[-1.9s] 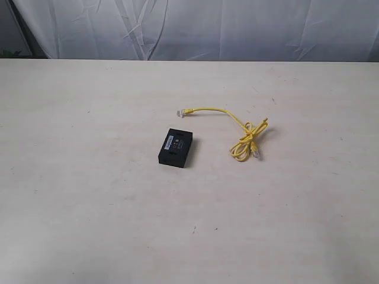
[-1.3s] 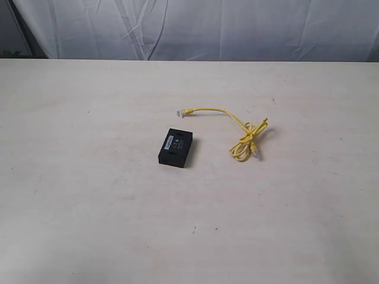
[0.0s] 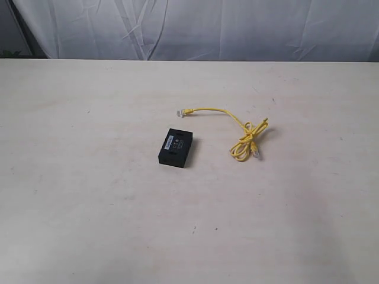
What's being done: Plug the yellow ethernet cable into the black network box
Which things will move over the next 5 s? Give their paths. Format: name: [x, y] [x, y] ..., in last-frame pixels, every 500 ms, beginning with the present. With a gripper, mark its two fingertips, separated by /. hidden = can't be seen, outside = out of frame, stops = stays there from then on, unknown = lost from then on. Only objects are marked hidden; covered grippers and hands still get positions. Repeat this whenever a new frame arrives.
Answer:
robot's right gripper: outside [359, 52]/[359, 52] [281, 56]/[281, 56] [215, 74]/[215, 74] [187, 109]/[191, 95] [189, 119]/[188, 103] [188, 124]/[187, 108] [184, 125]/[184, 109] [189, 117]/[191, 102] [185, 122]/[187, 107] [185, 116]/[186, 111]

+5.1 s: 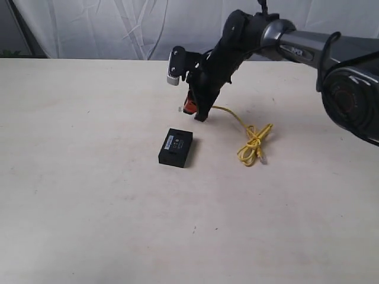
yellow ethernet cable: [248, 134] [274, 150] [298, 207] [289, 217] [282, 209] [293, 217] [293, 216] [293, 215] [293, 215] [293, 215] [291, 206]
robot's left gripper: outside outside outside outside outside [65, 107]/[65, 107] [65, 104]/[65, 104] stops
robot's right gripper: [187, 110]/[187, 105] [217, 111]/[218, 106] [236, 147]/[238, 141] [226, 165]/[228, 159] [217, 161]/[220, 155] [234, 174]/[235, 168] [234, 179]/[237, 155] [240, 175]/[241, 149] [239, 179]/[241, 156] [237, 174]/[238, 160] [236, 164]/[237, 158]

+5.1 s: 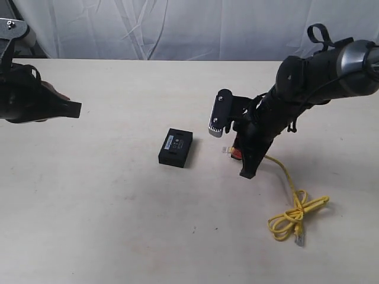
yellow ethernet cable: [291, 204] [289, 200] [280, 195] [272, 192] [270, 191] [267, 189] [267, 189] [266, 188] stops
robot's left gripper: [68, 105]/[68, 105] [98, 112]/[98, 112] [138, 115]/[138, 115] [156, 130]/[156, 130] [160, 135]/[161, 136] [160, 132]/[160, 132] [160, 135]/[160, 135] [165, 138]/[165, 138] [166, 140]/[167, 140] stops
robot's right gripper: [235, 159]/[236, 153] [234, 155]/[235, 149] [215, 145]/[216, 139] [210, 155]/[211, 149] [204, 160]/[205, 154] [201, 158]/[202, 152] [201, 158]/[202, 152] [200, 158]/[201, 152] [196, 158]/[197, 152] [195, 157]/[197, 151] [195, 152]/[198, 148]

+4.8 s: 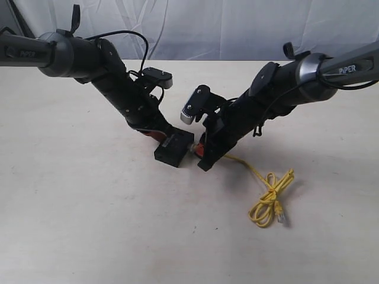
yellow ethernet cable: [265, 188] [262, 188] [264, 193] [266, 198] [266, 199] [262, 198] [281, 196] [298, 190] [271, 177] [237, 173] [228, 164]
robot's left gripper: [166, 141]/[166, 141] [165, 141]/[165, 142] [168, 143]/[168, 143] [169, 144]/[169, 144] [169, 144]/[169, 144] [169, 144]/[169, 144] [167, 143]/[167, 143] [143, 93]/[144, 94] [158, 121]/[158, 121] [177, 114]/[183, 128] [195, 91]/[211, 113]
robot's right gripper: [198, 156]/[200, 152] [193, 153]/[195, 148] [200, 154]/[202, 150] [212, 165]/[214, 160] [204, 158]/[207, 154] [203, 158]/[206, 154] [223, 154]/[225, 149] [237, 139]/[237, 133] [229, 124]/[229, 118] [202, 99]/[203, 93] [191, 75]/[192, 71]

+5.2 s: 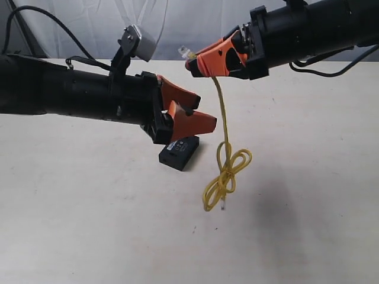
yellow ethernet cable: [224, 160] [213, 157] [201, 150] [186, 158] [171, 166] [155, 175] [169, 171] [191, 167] [218, 188] [241, 248] [277, 244]
robot's left gripper: [201, 102]/[217, 124] [202, 95]/[220, 120] [215, 96]/[216, 98] [182, 105]/[182, 105] [160, 114]/[161, 115] [166, 130]/[167, 130] [171, 130]/[172, 130] [154, 128]/[180, 139] [99, 89]/[126, 106] [101, 91]/[127, 108] [103, 101]/[129, 118]
robot's right gripper: [188, 68]/[190, 65] [177, 56]/[179, 54] [167, 55]/[169, 53] [170, 64]/[186, 58] [187, 86]/[204, 83] [167, 68]/[185, 63] [166, 70]/[174, 68] [172, 66]/[175, 66] [190, 84]/[192, 83] [204, 147]/[207, 145] [223, 176]/[225, 174]

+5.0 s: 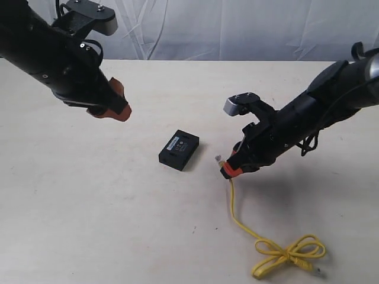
yellow ethernet cable: [277, 244] [277, 238] [277, 237] [277, 237] [277, 237] [277, 237] [277, 237] [277, 237] [290, 235] [306, 210] [314, 166]
robot's left gripper: [103, 101]/[129, 118] [104, 99]/[130, 116] [104, 99]/[130, 116] [104, 100]/[130, 117] [104, 100]/[130, 117] [104, 100]/[130, 117] [105, 100]/[131, 116] [105, 100]/[131, 116] [105, 100]/[131, 116] [106, 101]/[133, 117] [117, 110]/[139, 122]
robot's right gripper: [223, 176]/[225, 174] [224, 177]/[227, 175] [224, 173]/[239, 162] [226, 156]/[248, 147] [214, 173]/[239, 168] [214, 183]/[238, 177] [216, 178]/[239, 171] [218, 178]/[236, 174] [227, 182]/[234, 180] [243, 169]/[247, 164] [243, 163]/[244, 157]

